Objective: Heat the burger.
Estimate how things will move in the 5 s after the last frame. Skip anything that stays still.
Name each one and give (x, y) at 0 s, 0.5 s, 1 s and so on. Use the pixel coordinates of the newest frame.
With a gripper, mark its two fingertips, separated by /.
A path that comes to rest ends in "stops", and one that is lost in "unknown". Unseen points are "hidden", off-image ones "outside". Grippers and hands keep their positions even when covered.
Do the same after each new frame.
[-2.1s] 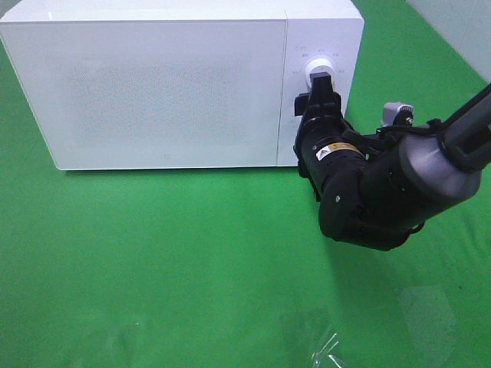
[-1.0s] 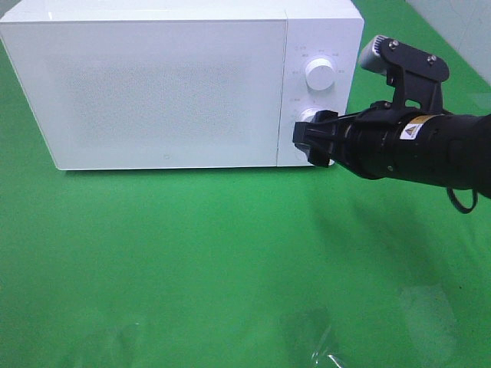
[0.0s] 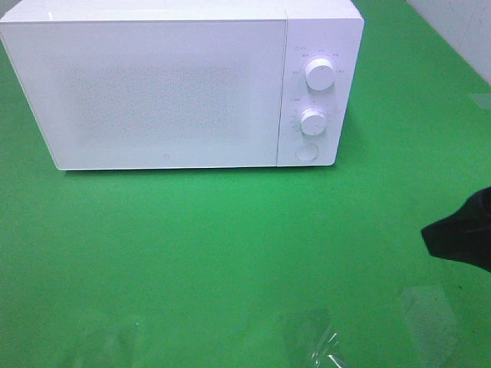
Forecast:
black robot gripper: (424, 235)/(449, 224) outside outside outside outside outside outside outside outside (469, 120)/(476, 86) (402, 154)/(414, 120)

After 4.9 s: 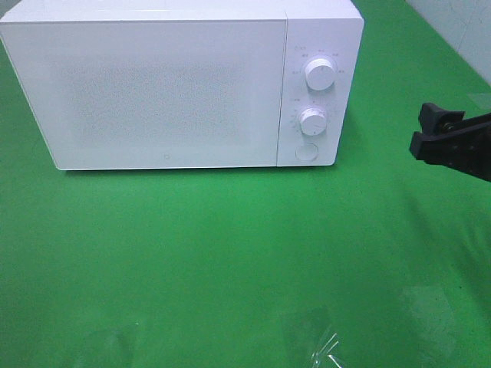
black robot gripper: (413, 146)/(424, 113) (357, 189)/(372, 151) (315, 200)/(336, 163) (326, 166)/(339, 181) (345, 180)/(347, 190) (326, 170)/(326, 178) (312, 158)/(313, 165) (311, 153)/(311, 160) (309, 150)/(309, 157) (311, 148)/(311, 155) (307, 148)/(307, 155)

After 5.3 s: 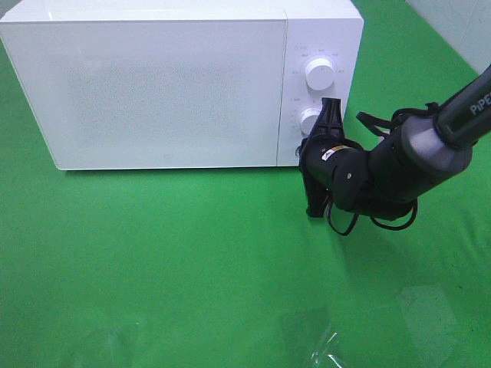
white microwave door: (153, 94) (153, 94) (139, 127) (102, 159) (61, 189) stops
black robot gripper: (304, 148)/(304, 155) (304, 149)/(304, 155) (303, 149)/(303, 155) (303, 149)/(303, 155) (304, 148)/(304, 155) (304, 148)/(305, 155) (300, 156)/(302, 162) (265, 145)/(272, 138) (281, 199)/(287, 192) (317, 201)/(320, 184) (319, 197)/(321, 167)

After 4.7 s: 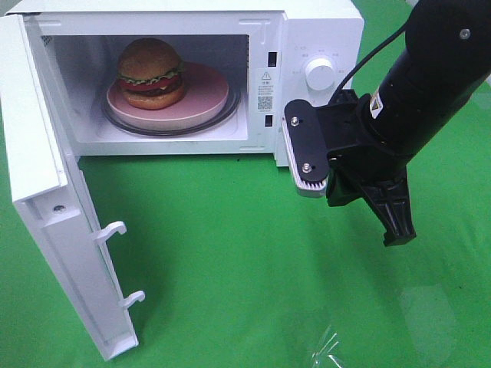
pink plate: (168, 96) (168, 96) (168, 96) (168, 96) (168, 96) (168, 96) (168, 96) (174, 97) (182, 100) (182, 109) (177, 111)
burger: (150, 74) (150, 74) (150, 74) (150, 74) (150, 74) (150, 74) (151, 74) (158, 75) (166, 77) (164, 85) (157, 86)
black robot gripper: (331, 202)/(333, 180) (311, 193)/(314, 158) (280, 179)/(282, 136) (234, 158)/(235, 115) (209, 150)/(210, 107) (194, 147)/(196, 103) (187, 139)/(189, 105) (188, 129)/(189, 111) (194, 127)/(194, 117) (204, 136)/(204, 126) (205, 140)/(206, 129)

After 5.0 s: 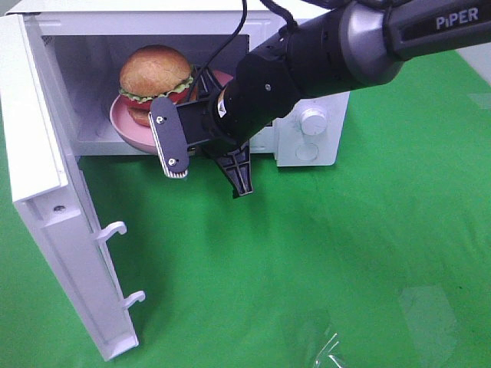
pink plate: (177, 111) (183, 121) (209, 131) (259, 153) (310, 179) (364, 179) (424, 183) (489, 186) (489, 209) hidden hidden
burger: (157, 86) (160, 94) (183, 100) (232, 117) (285, 136) (335, 131) (396, 137) (486, 144) hidden hidden hidden
black robot gripper: (205, 140)/(206, 129) (219, 150)/(219, 139) (250, 160)/(250, 149) (306, 186)/(308, 174) (371, 215)/(372, 202) (431, 217)/(433, 204) (488, 222)/(489, 209) outside outside outside outside

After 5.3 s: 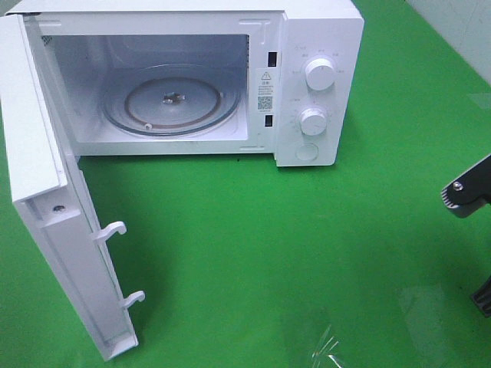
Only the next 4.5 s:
black robot gripper: outside (476, 288)/(485, 278) (463, 291)/(472, 280) (456, 287)/(475, 272) (458, 279)/(484, 259) (477, 258)/(489, 245) outside outside outside outside

